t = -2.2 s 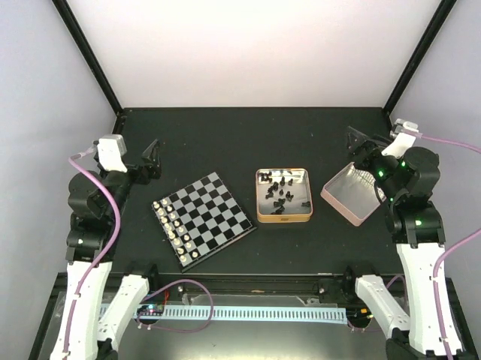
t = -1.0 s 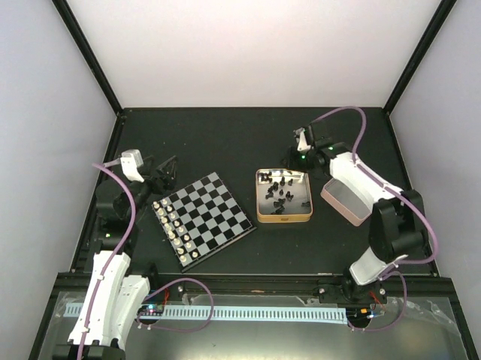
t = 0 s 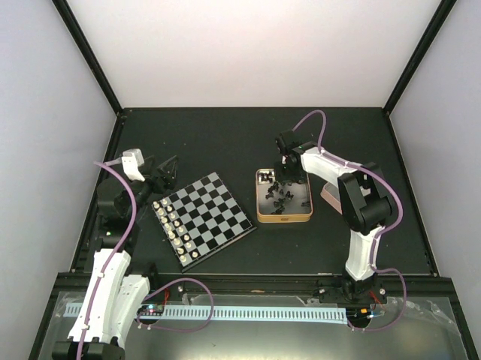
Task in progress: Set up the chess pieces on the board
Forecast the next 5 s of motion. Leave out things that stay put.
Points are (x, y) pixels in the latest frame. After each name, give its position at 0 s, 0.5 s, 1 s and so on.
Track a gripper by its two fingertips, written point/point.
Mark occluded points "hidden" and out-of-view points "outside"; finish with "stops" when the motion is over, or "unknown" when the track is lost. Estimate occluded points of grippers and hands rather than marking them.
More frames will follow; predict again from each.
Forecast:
black chess piece: (283, 181) (281, 177) hidden hidden hidden (231, 202) stops
left gripper: (177, 156)/(178, 160) (173, 155)/(175, 159) (163, 154)/(165, 158) (161, 155)/(164, 159) (161, 155)/(164, 159) (162, 155)/(165, 159) (163, 154)/(166, 158) (164, 154)/(167, 159) (167, 160)/(169, 166) (169, 159)/(171, 164) (171, 157)/(173, 162)
right gripper: (279, 180)/(285, 182) (270, 179)/(275, 182) (232, 192)/(236, 197) (224, 203)/(229, 207) (225, 203)/(229, 207) (225, 199)/(230, 203) (247, 193)/(252, 197) (277, 189)/(281, 194) stops

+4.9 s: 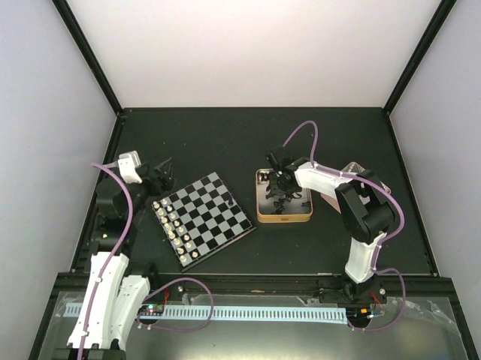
black chess pawn: (280, 192) (275, 185) hidden hidden (238, 229) stops
black chess piece: hidden (275, 186) hidden (275, 186) (275, 186) (275, 186) hidden hidden (273, 188) (270, 189) (265, 191)
right gripper: (276, 191)/(281, 193) (261, 186)/(266, 190) (227, 203)/(232, 206) (230, 228)/(236, 232) (233, 229)/(238, 233) (238, 222)/(244, 227) (272, 190)/(277, 195) (268, 189)/(274, 193) (269, 188)/(275, 191) (267, 188)/(272, 192) (253, 199)/(257, 203)

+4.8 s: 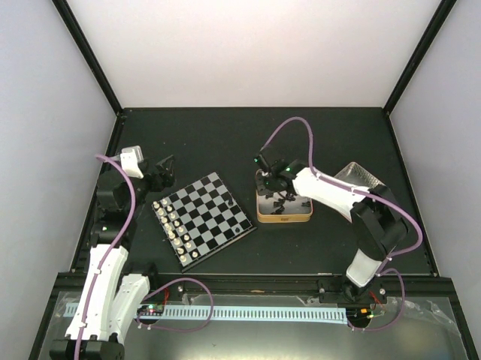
black chess piece: (265, 191) hidden hidden (231, 229) stops
black chess piece: (288, 195) hidden hidden (288, 195) (288, 195) hidden (288, 195) (288, 195) (284, 190) (268, 190) hidden
right gripper: (262, 189)/(266, 193) (235, 217)/(240, 221) (227, 226)/(232, 230) (226, 229)/(232, 232) (226, 229)/(232, 232) (244, 197)/(249, 201) (281, 186)/(287, 189) (283, 193)/(289, 195) (281, 188)/(286, 191) (262, 192)/(267, 195) (243, 212)/(248, 216)

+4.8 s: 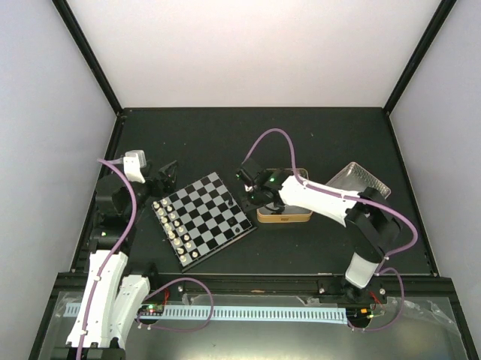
left gripper: (177, 160)/(179, 164) (177, 160)/(179, 164) (177, 160)/(179, 164) (178, 160)/(179, 164) (181, 160)/(183, 165) (185, 159)/(186, 164) (188, 158)/(188, 164) (189, 158)/(189, 164) (206, 171)/(205, 178) (240, 192)/(237, 200) (265, 194)/(261, 200)
right gripper: (245, 207)/(250, 211) (240, 222)/(245, 225) (239, 223)/(245, 226) (247, 208)/(252, 212) (262, 191)/(268, 195) (266, 186)/(272, 189) (265, 183)/(271, 186) (267, 180)/(272, 183) (268, 180)/(270, 185) stops

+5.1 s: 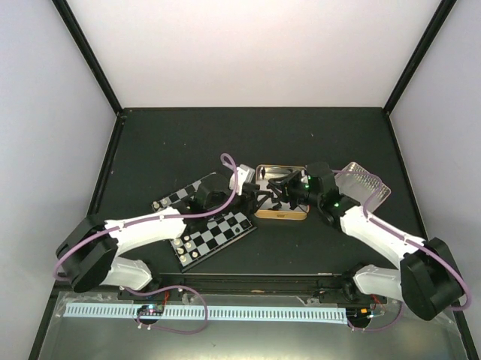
black chess piece: (269, 185) (265, 184) (268, 186) (259, 189) hidden (218, 210) (219, 210) (219, 211) (219, 210) (219, 210) (216, 206)
left gripper: (270, 192)/(267, 198) (274, 185)/(271, 193) (274, 186)/(271, 193) (261, 187)/(259, 193) (217, 203)/(213, 210) (221, 208)/(216, 212) (222, 209)/(217, 213) (223, 209)/(218, 214) (222, 207)/(216, 212) (222, 207)/(216, 212) (220, 203)/(213, 208)
right gripper: (268, 181)/(270, 187) (268, 180)/(268, 186) (271, 181)/(273, 190) (271, 179)/(279, 194) (277, 178)/(283, 192) (277, 177)/(283, 191) (279, 177)/(284, 190) (280, 177)/(284, 190) stops

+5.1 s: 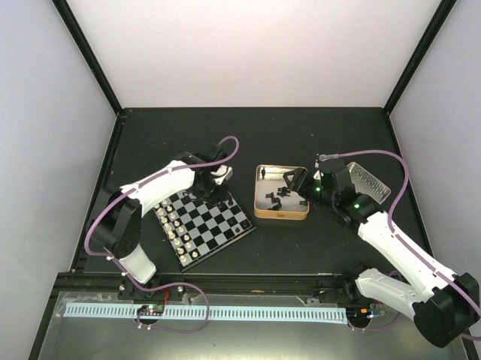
black chess piece: (215, 204) (221, 199) (225, 196) (225, 196) (225, 196) (225, 196) (225, 196) hidden hidden hidden hidden
left gripper: (219, 202)/(212, 206) (225, 197)/(218, 201) (228, 194)/(222, 198) (228, 194)/(222, 197) (223, 190)/(216, 193) (222, 193)/(214, 196) (212, 200)/(205, 203) (203, 206)/(196, 207) (200, 207)/(193, 208) stops
right gripper: (283, 175)/(289, 188) (284, 176)/(288, 189) (282, 178)/(286, 190) (275, 181)/(280, 193) (260, 181)/(264, 191) (253, 188)/(256, 197) (236, 190)/(240, 198) (222, 197)/(227, 203) (223, 198)/(229, 203) (220, 196)/(225, 200) (219, 194)/(225, 199)

